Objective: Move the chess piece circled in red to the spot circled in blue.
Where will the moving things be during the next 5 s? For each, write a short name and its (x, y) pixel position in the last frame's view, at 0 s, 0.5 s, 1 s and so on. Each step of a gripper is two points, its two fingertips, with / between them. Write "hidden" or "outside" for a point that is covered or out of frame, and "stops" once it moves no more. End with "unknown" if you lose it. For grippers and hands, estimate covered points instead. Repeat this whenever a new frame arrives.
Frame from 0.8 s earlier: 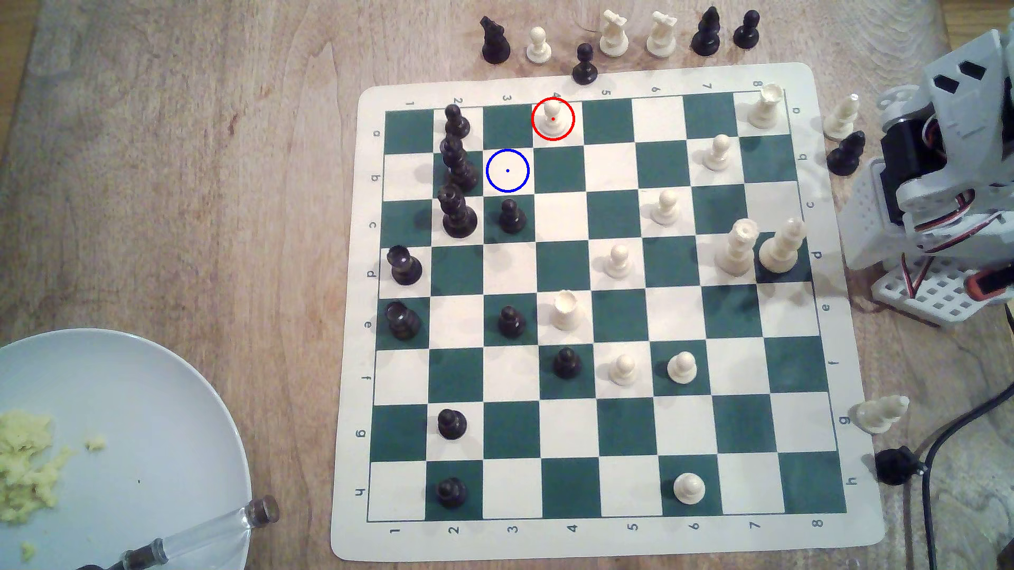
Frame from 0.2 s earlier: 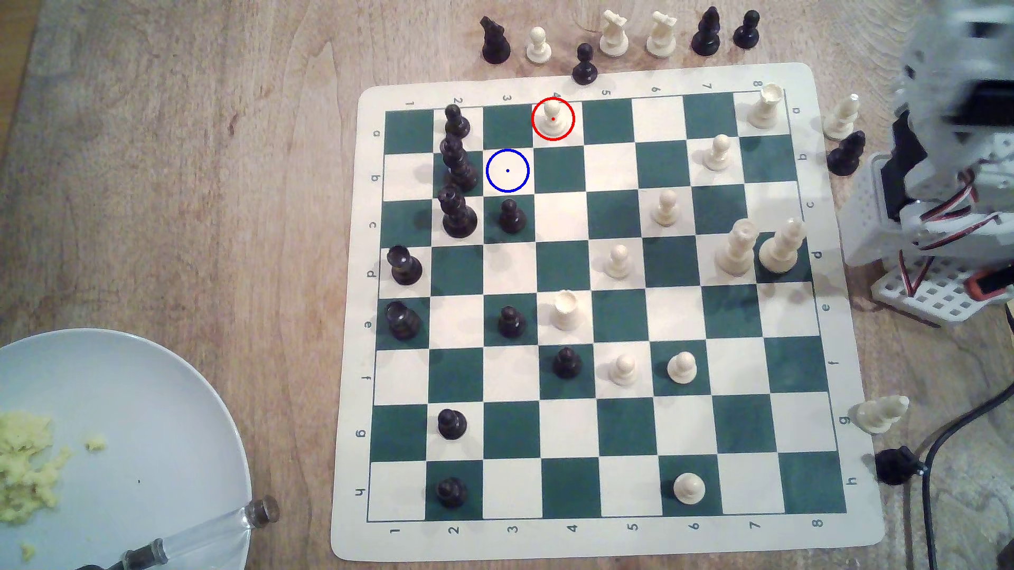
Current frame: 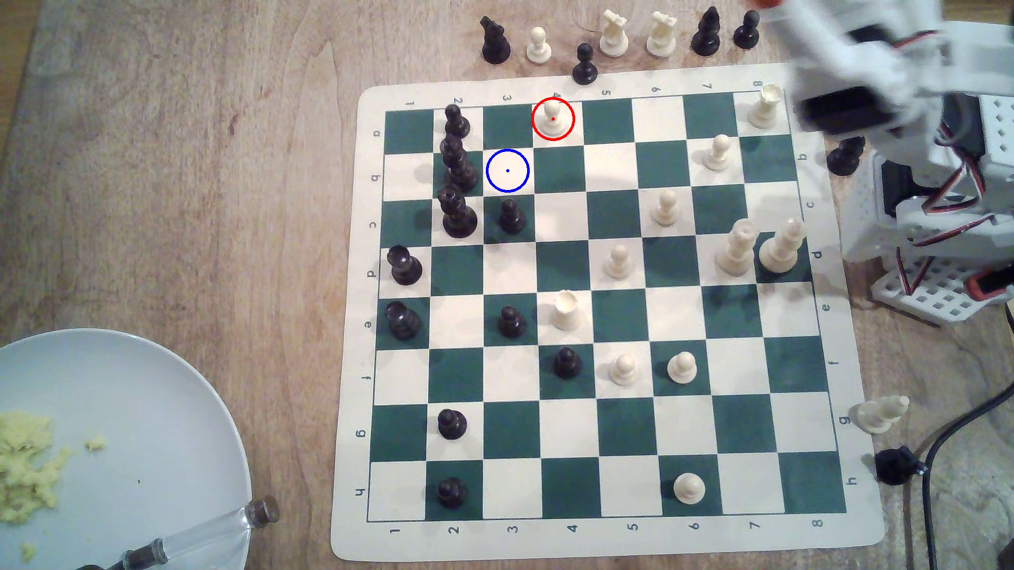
gripper: outside (621, 38)/(621, 38) (591, 80)/(590, 83) (566, 66)/(559, 78) (550, 94)/(543, 107) (563, 112)/(555, 128) (563, 133)/(555, 148) (555, 122)/(547, 137) (539, 114)/(531, 129) (539, 113)/(536, 120) (533, 80)/(529, 88)

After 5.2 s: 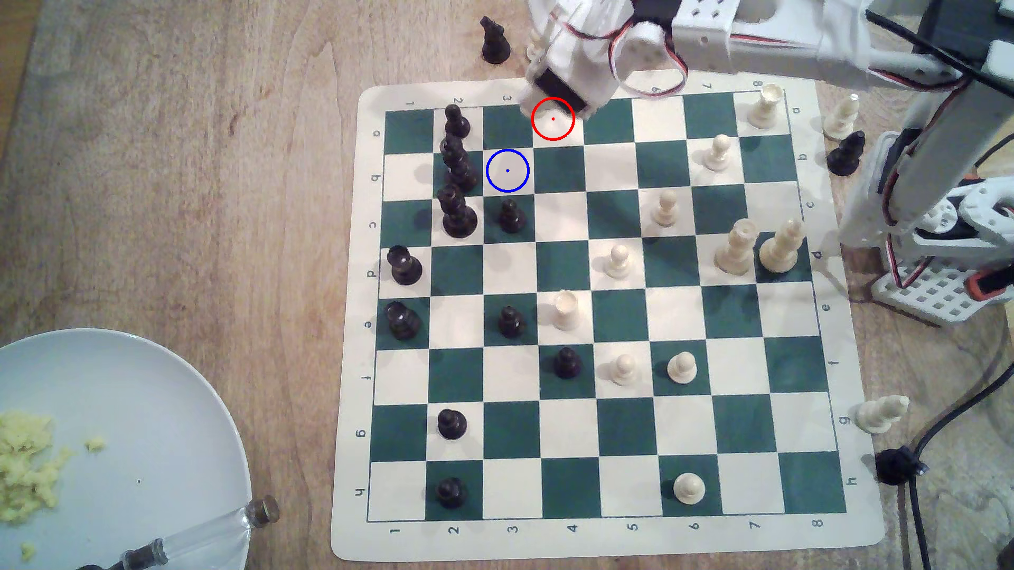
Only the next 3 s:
white chess pawn: (534, 98) (513, 131) (505, 155) (506, 160) stops
gripper: (523, 95)/(520, 103) (500, 136)/(498, 144) (496, 150)/(493, 158) (496, 164)/(494, 172) (496, 164)/(493, 175) (502, 167)/(498, 182) (506, 152)/(501, 169)

